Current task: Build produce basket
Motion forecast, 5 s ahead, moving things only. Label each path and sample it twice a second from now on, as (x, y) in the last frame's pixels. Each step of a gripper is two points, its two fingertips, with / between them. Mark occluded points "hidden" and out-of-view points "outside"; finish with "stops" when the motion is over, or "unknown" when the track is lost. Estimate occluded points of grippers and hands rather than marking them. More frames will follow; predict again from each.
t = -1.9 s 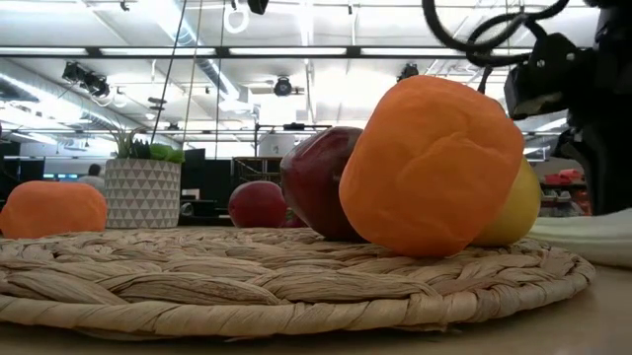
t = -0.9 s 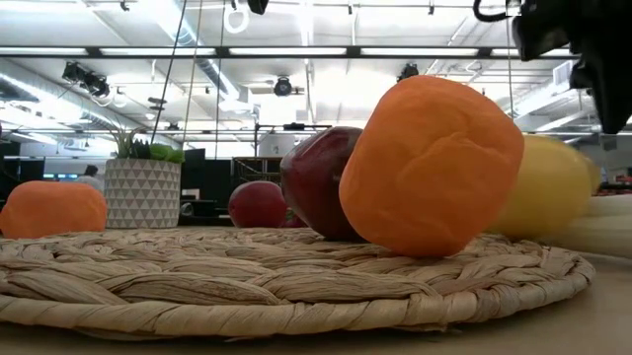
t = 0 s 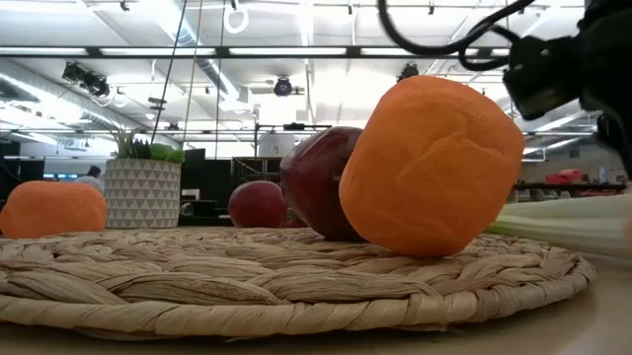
pale green celery: (573, 223) (563, 229) (555, 196) (514, 68) (436, 36) (351, 34) (323, 103) (323, 127) hidden hidden hidden
dark red apple: (333, 183) (333, 183) (307, 185) (301, 186) stops
robot's right gripper: outside outside outside (576, 62)/(579, 71) (415, 4)/(417, 8) (368, 59)/(372, 60) (352, 139)/(354, 137) (348, 156)/(354, 156) (355, 159)/(364, 159) (358, 153)/(367, 152) (362, 149)/(370, 148)

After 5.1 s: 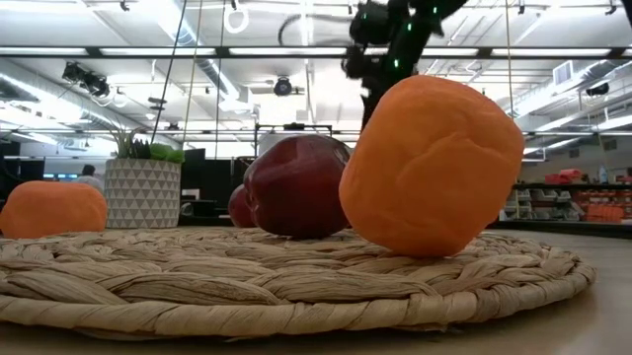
robot's right gripper: (361, 134)/(369, 134) (433, 83)/(437, 99) (564, 9)/(545, 56) outside outside outside outside outside outside outside outside

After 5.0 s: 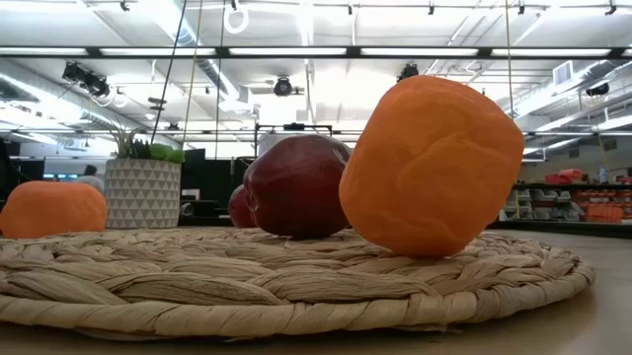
yellow pear: hidden (630, 185) (458, 20) (373, 51) hidden hidden hidden hidden hidden hidden hidden
wrinkled orange: (432, 166) (432, 166) (373, 168) (361, 160) (356, 156) (363, 158) stops
robot's left gripper: outside outside outside outside (247, 14)/(248, 13) (251, 64)/(252, 64) (243, 76)/(245, 76) (244, 84)/(246, 84) (250, 97)/(252, 97) (275, 131)/(275, 131) (285, 96)/(283, 93)
robot's right gripper: outside outside outside outside (332, 49)/(332, 49) (328, 84)/(328, 84) (321, 116)/(322, 119) (355, 72)/(353, 87) (394, 111)/(385, 128) (463, 144)/(445, 161) (519, 133)/(491, 144)

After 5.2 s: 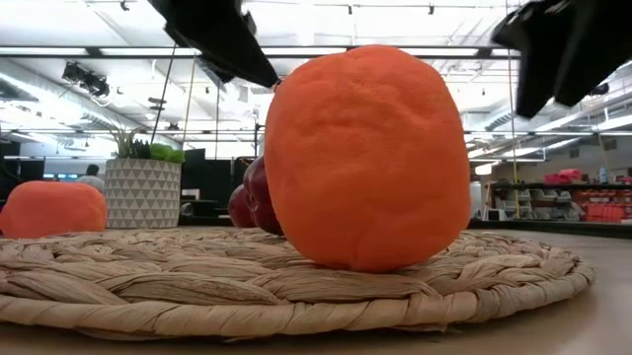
squat orange tangerine: (53, 211) (53, 211) (53, 211) (53, 211) (53, 211) (53, 211) (46, 211) (38, 211) (29, 211) (18, 209) (38, 204)
robot's left gripper: (272, 83)/(270, 79) (261, 27)/(260, 21) outside (114, 157)/(115, 156) (145, 145)/(151, 145) (99, 177)/(120, 190) (63, 172)/(94, 190) (51, 178)/(89, 194) (32, 206)/(70, 226) (19, 201)/(60, 221) (55, 189)/(91, 207)
robot's right gripper: (568, 107)/(529, 119) outside outside outside outside outside outside outside outside stops

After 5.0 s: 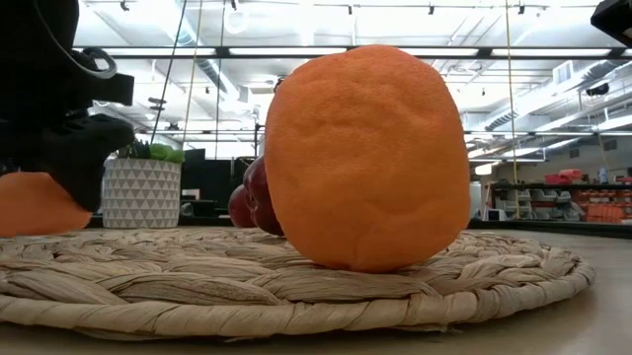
squat orange tangerine: (38, 204) (120, 156) (187, 128) hidden hidden hidden (264, 159) (269, 158) hidden hidden hidden
robot's left gripper: (55, 189)/(91, 207) (130, 142)/(158, 155) (206, 98)/(229, 118) (251, 112)/(268, 135) (303, 121)/(316, 136) (292, 131)/(305, 144) (268, 148)/(284, 159) (275, 149)/(292, 158) (284, 146)/(298, 157) (289, 142)/(306, 151) (328, 73)/(347, 72)
robot's right gripper: outside outside/(629, 119) (601, 99)/(554, 122) (541, 116)/(520, 135) (524, 133)/(510, 146) (533, 143)/(517, 152) (549, 145)/(529, 155) (576, 141)/(547, 152) (607, 147)/(567, 157) (615, 159)/(572, 162) (584, 123)/(562, 123)

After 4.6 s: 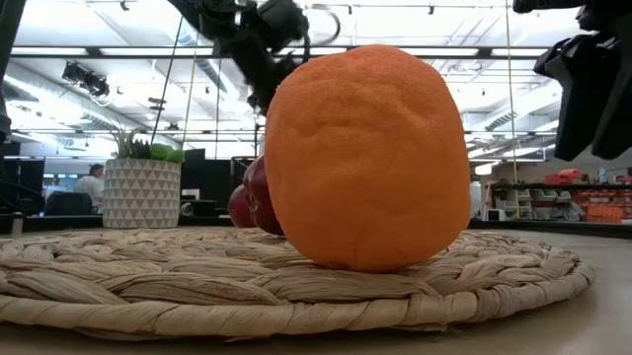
robot's left gripper: (295, 133)/(313, 141) (335, 66)/(353, 64) (340, 63)/(360, 52) (351, 55)/(374, 27) outside outside outside outside outside outside outside
robot's right gripper: (606, 161)/(567, 162) (596, 94)/(573, 102) outside outside outside outside outside outside outside outside outside

